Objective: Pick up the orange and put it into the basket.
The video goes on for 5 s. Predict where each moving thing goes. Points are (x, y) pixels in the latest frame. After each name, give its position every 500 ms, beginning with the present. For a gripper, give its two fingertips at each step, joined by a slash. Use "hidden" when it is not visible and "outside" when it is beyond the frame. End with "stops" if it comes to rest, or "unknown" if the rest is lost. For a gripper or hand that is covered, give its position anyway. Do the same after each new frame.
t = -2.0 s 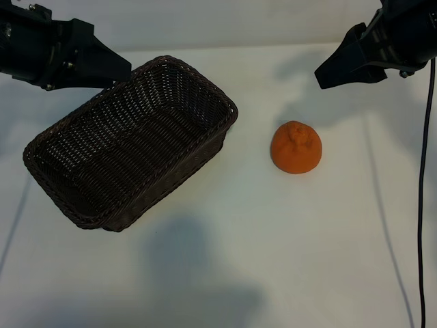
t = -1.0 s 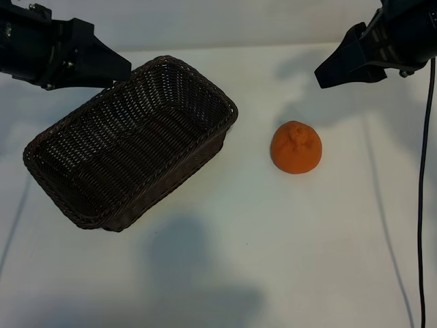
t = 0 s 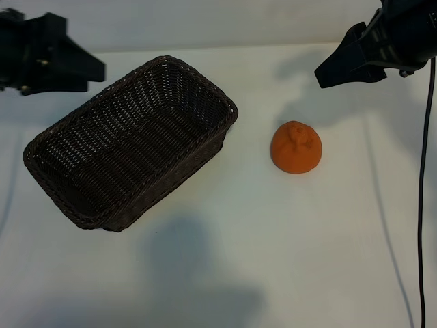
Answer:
dark brown wicker basket: (130, 143) (130, 143) (130, 143) (130, 143) (130, 143) (130, 143) (130, 143) (130, 143) (130, 143) (147, 147) (148, 125)
robot's left gripper: (85, 84)/(102, 73) (28, 104)/(46, 92) outside/(20, 110) outside/(4, 123) outside/(10, 142) (5, 187)/(27, 172) (14, 182)/(35, 167) (38, 182)/(57, 166) (48, 186)/(65, 171) (61, 181)/(68, 175) (57, 154)/(64, 148)

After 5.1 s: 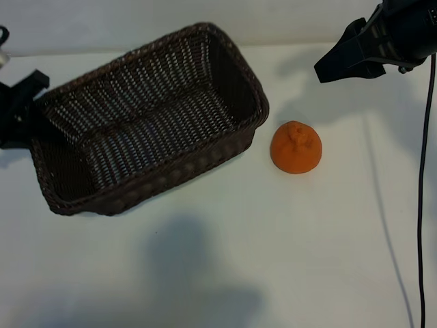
dark brown wicker basket: (148, 121) (128, 83) (132, 88) (133, 89) (133, 90) (134, 91) (138, 98) (152, 110) (164, 120) (176, 138) (180, 135)
robot's left gripper: (54, 147)/(62, 141) (27, 97)/(35, 91) (33, 99)/(41, 94) (37, 99)/(46, 95) (33, 98)/(42, 93) (33, 98)/(42, 93) (33, 97)/(42, 93) (59, 98)/(67, 96) (79, 112)/(88, 110) (90, 129)/(98, 127) (96, 127)/(104, 124)

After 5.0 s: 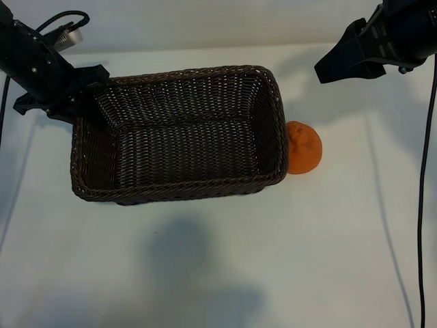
dark brown wicker basket: (180, 135) (182, 134) (189, 132) (197, 142) stops
robot's left gripper: (96, 127)/(104, 124) (104, 129)/(112, 127) (110, 121)/(118, 119) (120, 130)/(128, 128) (120, 130)/(127, 128) (119, 130)/(127, 128) (115, 131)/(130, 127) (115, 131)/(130, 127) (112, 132)/(132, 126) (91, 111)/(114, 106) (73, 78)/(97, 73)

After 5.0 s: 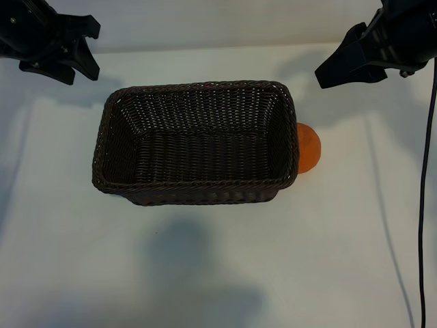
robot's left gripper: (74, 79)/(98, 74) (88, 69)/(111, 63) (74, 90)/(98, 86) (49, 132)/(70, 123) (58, 122)/(78, 114) (93, 133)/(110, 126) (98, 138)/(115, 131) stops
robot's right gripper: (321, 79)/(341, 72) (321, 79)/(341, 72) (321, 79)/(341, 71) (321, 79)/(341, 71) (321, 79)/(341, 71) (321, 79)/(341, 71) (320, 71)/(341, 63) (348, 51)/(371, 44) (388, 64)/(411, 65) (370, 95)/(390, 98) (350, 102)/(371, 102)

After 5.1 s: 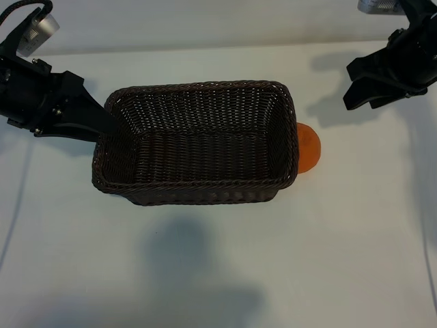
orange: (296, 148) (296, 148) (296, 148) (296, 148) (296, 148) (295, 148) (295, 148) (295, 148) (295, 148) (303, 144) (326, 125)
robot's right gripper: (348, 105)/(369, 104) (343, 109)/(364, 107) (316, 115)/(335, 110) (308, 130)/(325, 123) (308, 127)/(326, 120) (307, 127)/(326, 121) (292, 142)/(309, 139) (292, 143)/(308, 140) (298, 146)/(300, 145) (304, 144)/(306, 144) (336, 114)/(337, 114)

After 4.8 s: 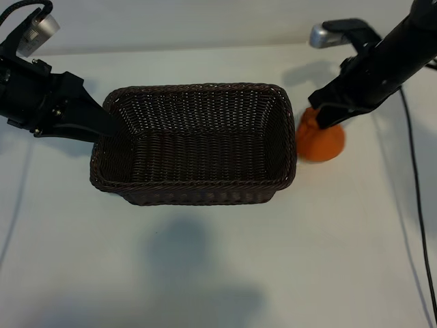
orange: (320, 135) (338, 106) (310, 112) (281, 118) (245, 123) (227, 123) (220, 125) (223, 143) (225, 159) (230, 159) (231, 159)
robot's right gripper: (321, 124)/(323, 124) (346, 91)/(348, 91) (347, 81)/(349, 80) (304, 96)/(306, 96) (246, 109)/(248, 108) (220, 100)/(222, 99) (216, 114)/(218, 114) (219, 133)/(221, 132) (214, 138)/(226, 132) (210, 146)/(233, 135) (220, 105)/(243, 91)

